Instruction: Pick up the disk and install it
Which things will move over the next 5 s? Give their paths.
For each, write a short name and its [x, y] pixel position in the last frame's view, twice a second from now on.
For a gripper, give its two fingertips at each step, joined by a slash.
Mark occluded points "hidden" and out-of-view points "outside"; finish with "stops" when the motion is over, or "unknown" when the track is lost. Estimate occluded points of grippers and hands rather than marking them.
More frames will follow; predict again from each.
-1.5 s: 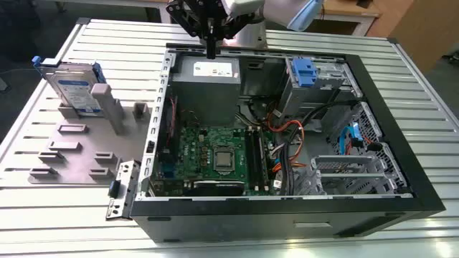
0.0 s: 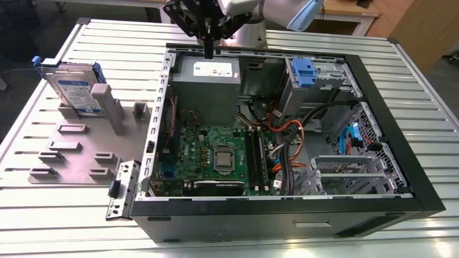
gripper: [212, 58]/[212, 58] [212, 58]/[212, 58] [211, 58]/[210, 58] [208, 58]/[208, 58] [207, 58]/[207, 58] [206, 58]/[206, 58] stops

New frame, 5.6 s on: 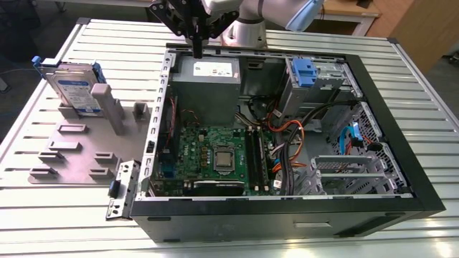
gripper: [202, 58]/[201, 58] [201, 58]/[201, 58] [201, 58]/[200, 58] [200, 58]/[200, 58] [199, 58]/[199, 58] [198, 58]/[198, 58] [195, 58]/[195, 58] [192, 57]/[192, 57] [188, 57]/[188, 57] [185, 57]/[185, 57] [182, 57]/[182, 57]

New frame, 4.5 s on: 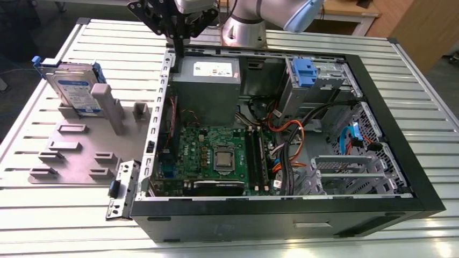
gripper: [185, 57]/[185, 57] [182, 57]/[182, 57] [181, 57]/[181, 57] [181, 57]/[181, 57] [180, 57]/[180, 57] [177, 57]/[177, 57] [174, 57]/[174, 57] stops

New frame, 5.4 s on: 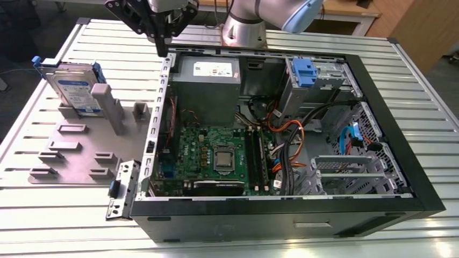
gripper: [168, 57]/[168, 57] [166, 57]/[165, 57] [165, 57]/[165, 57] [165, 57]/[165, 57] [165, 57]/[165, 57] [165, 57]/[164, 57] [160, 56]/[160, 56] [152, 56]/[152, 56] [142, 56]/[142, 56] [132, 56]/[131, 56] [121, 56]/[121, 56]

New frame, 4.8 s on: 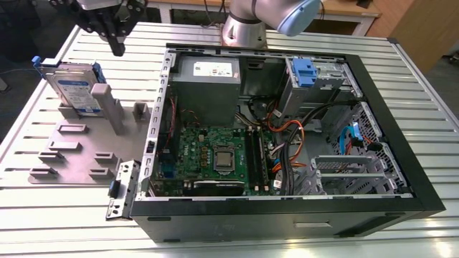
gripper: [125, 56]/[125, 56] [114, 56]/[114, 56] [104, 56]/[104, 55] [95, 55]/[95, 55] [87, 55]/[87, 55] [83, 55]/[83, 55] [82, 55]/[82, 55] [81, 55]/[81, 55] [79, 55]/[78, 55] stops

